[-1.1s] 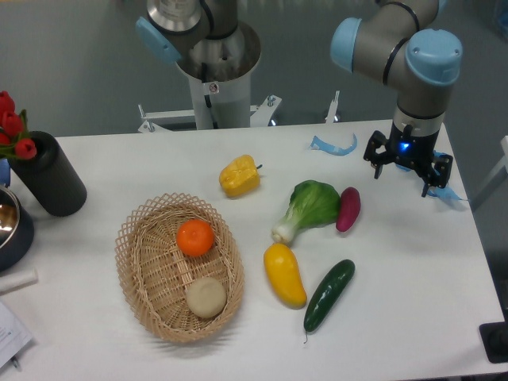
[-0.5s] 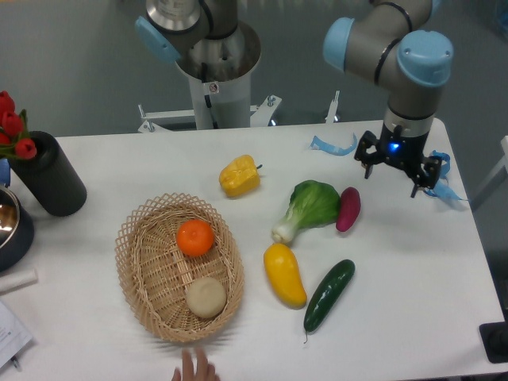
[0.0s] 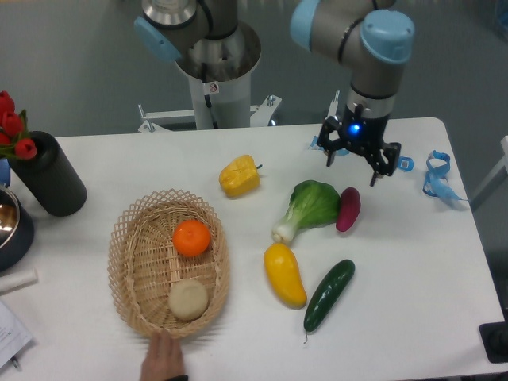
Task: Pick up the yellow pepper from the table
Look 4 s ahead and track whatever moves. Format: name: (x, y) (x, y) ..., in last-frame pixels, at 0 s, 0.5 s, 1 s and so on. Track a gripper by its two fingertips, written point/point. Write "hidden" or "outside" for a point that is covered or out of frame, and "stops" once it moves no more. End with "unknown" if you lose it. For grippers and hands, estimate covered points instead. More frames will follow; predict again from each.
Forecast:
yellow bell pepper: (240, 176) (240, 176) (240, 176) (240, 176) (242, 179) (244, 181) (246, 184) (266, 194) (322, 198)
wicker basket: (169, 264) (156, 257) stops
round beige bun: (188, 299) (169, 294) stops
gripper: (369, 182)/(329, 164) (314, 170)/(279, 150) (265, 171)/(238, 146) (252, 181)/(231, 152) (250, 193)/(229, 165) (249, 195)/(231, 172) (247, 192)/(236, 179) (258, 198)/(245, 187) (334, 201)/(314, 193)

